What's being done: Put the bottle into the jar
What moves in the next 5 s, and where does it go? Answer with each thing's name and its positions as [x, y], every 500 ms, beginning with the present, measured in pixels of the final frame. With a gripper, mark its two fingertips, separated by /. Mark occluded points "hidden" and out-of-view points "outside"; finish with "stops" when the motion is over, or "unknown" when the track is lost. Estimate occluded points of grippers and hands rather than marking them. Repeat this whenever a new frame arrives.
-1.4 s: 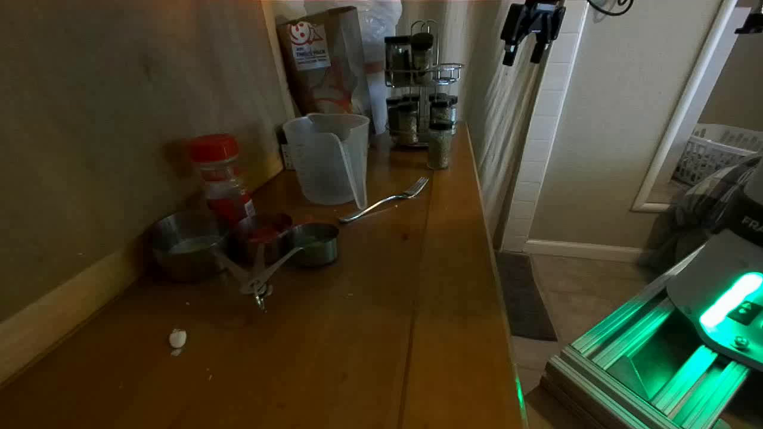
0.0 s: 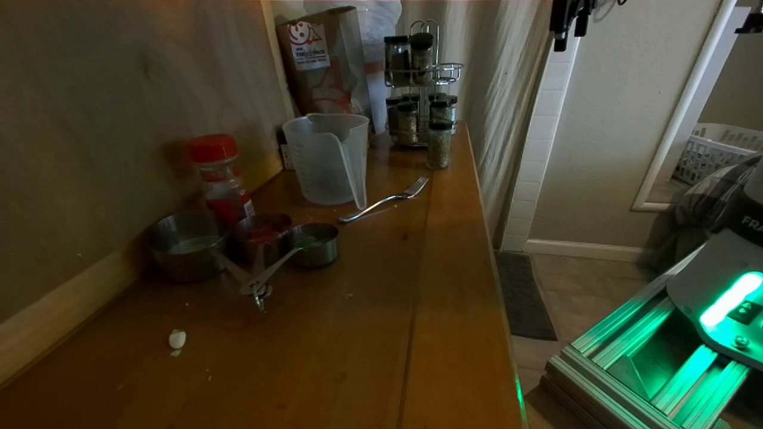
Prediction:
gripper: [579, 34]/[560, 48] [526, 8]/[512, 11] outside outside outside outside [256, 38]/[227, 30] [260, 108]/[225, 128] [241, 128]/[206, 150] [231, 136]/[196, 158] [225, 153]/[202, 169]

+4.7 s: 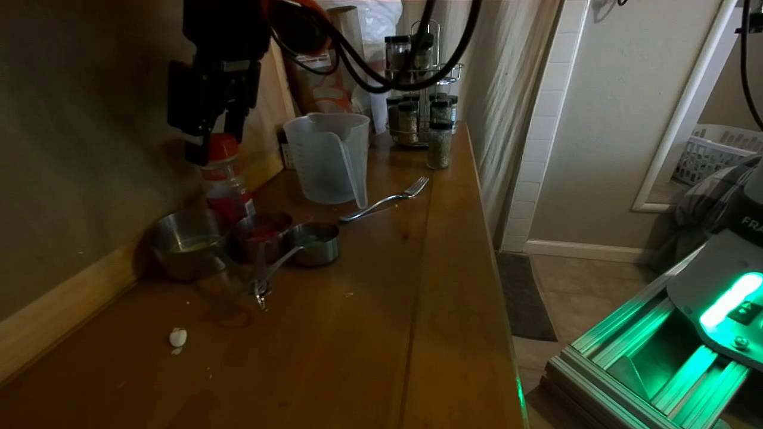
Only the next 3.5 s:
red-capped spice bottle: [223, 185] [220, 182] [218, 75] [315, 40] [348, 52] [342, 74] [328, 121] [323, 157]
gripper: [231, 142]/[198, 163] [221, 150]/[199, 164] [219, 34]/[188, 40] outside [364, 18]/[338, 30] [348, 31]/[322, 43] [323, 75]/[296, 87] [315, 53]/[271, 67]

